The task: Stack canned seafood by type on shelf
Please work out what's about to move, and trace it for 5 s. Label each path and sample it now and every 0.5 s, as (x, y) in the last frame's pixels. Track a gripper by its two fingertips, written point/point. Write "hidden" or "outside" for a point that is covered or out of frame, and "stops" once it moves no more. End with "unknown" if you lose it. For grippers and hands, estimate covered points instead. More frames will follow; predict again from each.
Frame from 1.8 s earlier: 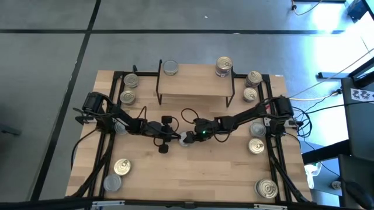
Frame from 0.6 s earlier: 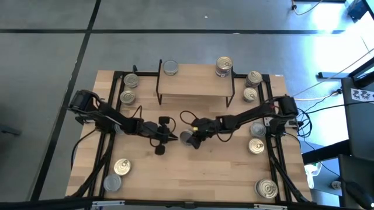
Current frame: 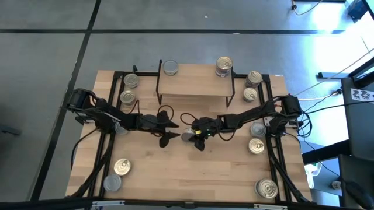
silver seafood can: (188, 136) (186, 135) (185, 134) (183, 133) (175, 100) (171, 72) (171, 63) stops
robot's left gripper: (179, 127)/(180, 135) (183, 130)/(183, 138) (183, 132)/(183, 138) (182, 131)/(182, 135) (171, 103)/(173, 107) (165, 65)/(168, 67) (168, 63)/(171, 64) (169, 64)/(172, 65) (170, 64)/(174, 65) (168, 63)/(173, 65) (166, 62)/(172, 64)
robot's right gripper: (189, 140)/(190, 136) (186, 139)/(186, 135) (184, 140)/(184, 135) (188, 139)/(189, 133) (202, 132)/(203, 125) (200, 134)/(201, 126) stops

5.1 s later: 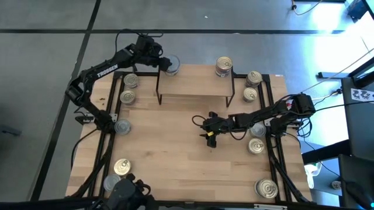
robot's left gripper: (166, 62)/(171, 65) (166, 59)/(171, 62) (164, 58)/(170, 61) (175, 74)/(177, 81) (176, 114)/(176, 124) (154, 128)/(157, 137) (129, 124)/(134, 131) (123, 124)/(126, 128) (124, 127)/(124, 127) (130, 129)/(130, 129) (155, 137)/(155, 137)

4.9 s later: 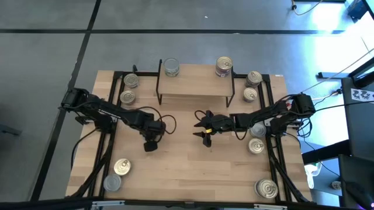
robot's left gripper: (154, 136)/(154, 136) (163, 140)/(163, 140) (181, 145)/(181, 145) (168, 150)/(168, 150) (164, 144)/(164, 148) (161, 146)/(161, 154) (155, 146)/(156, 152) (155, 145)/(156, 151) (155, 145)/(156, 151) (156, 140)/(158, 149) (157, 140)/(158, 149)
robot's right gripper: (193, 133)/(194, 126) (193, 133)/(194, 126) (193, 133)/(194, 126) (192, 133)/(193, 126) (190, 132)/(192, 125) (180, 145)/(180, 138) (175, 146)/(175, 143) (176, 145)/(176, 143) (176, 147)/(176, 144) (179, 148)/(179, 146) (179, 148)/(179, 146)

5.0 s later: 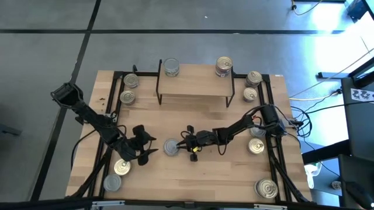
silver seafood can: (171, 147) (171, 147) (171, 147) (171, 147) (173, 144) (179, 133) (185, 122) (188, 106) (175, 88) hidden hidden
robot's left gripper: (157, 140)/(158, 149) (164, 142)/(162, 151) (167, 147)/(162, 152) (172, 144)/(167, 149) (171, 146)/(169, 148) (174, 143)/(173, 147) (183, 127)/(184, 132) (187, 103)/(189, 108) (173, 85)/(174, 90) (169, 82)/(170, 87) (168, 80)/(169, 86)
robot's right gripper: (179, 148)/(179, 146) (179, 148)/(179, 146) (179, 148)/(179, 146) (179, 148)/(179, 146) (179, 148)/(179, 145) (188, 147)/(188, 144) (201, 140)/(202, 137) (204, 135)/(205, 133) (201, 137)/(202, 135) stops

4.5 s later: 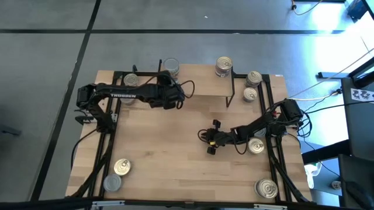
silver seafood can: (112, 183) (112, 183) (112, 183) (112, 183) (112, 183) (112, 183) hidden hidden hidden hidden (159, 159)
robot's left gripper: (169, 82)/(170, 87) (168, 80)/(169, 86) (170, 84)/(173, 94) (173, 91)/(175, 101) (171, 112)/(171, 123) (158, 146)/(158, 157) (127, 171)/(129, 178) (111, 183)/(112, 186) (120, 184)/(120, 186) (140, 176)/(140, 177) (160, 160)/(160, 161)
robot's right gripper: (201, 137)/(201, 135) (201, 137)/(201, 135) (201, 137)/(201, 135) (201, 137)/(201, 135) (201, 137)/(201, 135) (196, 146)/(196, 143) (193, 150)/(193, 148) stops

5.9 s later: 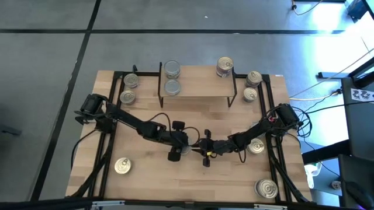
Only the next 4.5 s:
robot's left gripper: (188, 144)/(188, 145) (181, 139)/(180, 145) (162, 142)/(162, 150) (167, 139)/(168, 147) (169, 134)/(170, 141) (169, 133)/(170, 140) (169, 133)/(170, 141) (169, 133)/(170, 141) (169, 133)/(170, 141) (170, 137)/(170, 147)
robot's right gripper: (191, 149)/(191, 147) (187, 153)/(188, 145) (180, 155)/(181, 143) (186, 150)/(187, 144) (187, 144)/(187, 144) (187, 147)/(187, 146) (185, 148)/(186, 144) (185, 150)/(186, 144) (186, 153)/(187, 147) (187, 154)/(187, 147)

